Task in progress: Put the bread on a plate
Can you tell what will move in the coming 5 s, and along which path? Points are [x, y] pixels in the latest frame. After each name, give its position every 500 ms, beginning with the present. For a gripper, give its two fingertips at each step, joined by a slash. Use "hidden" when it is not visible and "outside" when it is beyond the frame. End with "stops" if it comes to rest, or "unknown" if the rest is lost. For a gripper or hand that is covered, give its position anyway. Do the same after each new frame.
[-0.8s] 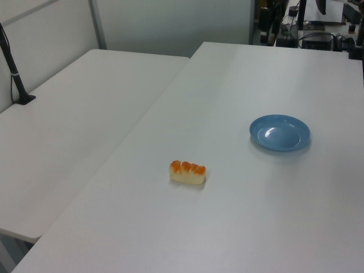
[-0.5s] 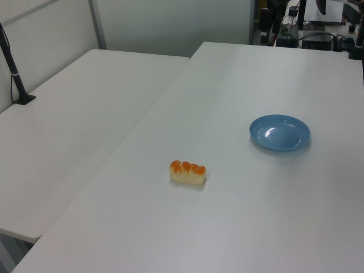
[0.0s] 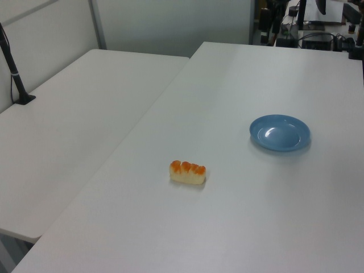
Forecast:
small bread loaf: [188, 173] [188, 173] [188, 173] [188, 173] [188, 173] [188, 173] [188, 173] [187, 174] [190, 158] [217, 135] [251, 114]
gripper: [275, 34]/[265, 44] [275, 35]/[265, 44] [275, 38]/[265, 48] [264, 55]/[256, 66] [244, 95]/[238, 109] [212, 139]/[203, 155] [191, 158]/[179, 175] [189, 172]/[179, 188] [185, 166]/[179, 177] [219, 135]/[215, 146] [253, 115]/[250, 125]

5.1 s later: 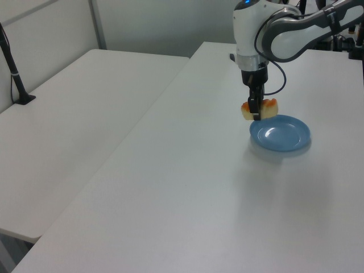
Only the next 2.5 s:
small bread loaf: [259, 109] [271, 121] [277, 129] [279, 132] stops
gripper: [260, 112]/[257, 121] [273, 122]/[271, 132] [274, 121]/[271, 137] [265, 79]/[259, 94] [279, 36]/[271, 47] [281, 32]/[274, 41]

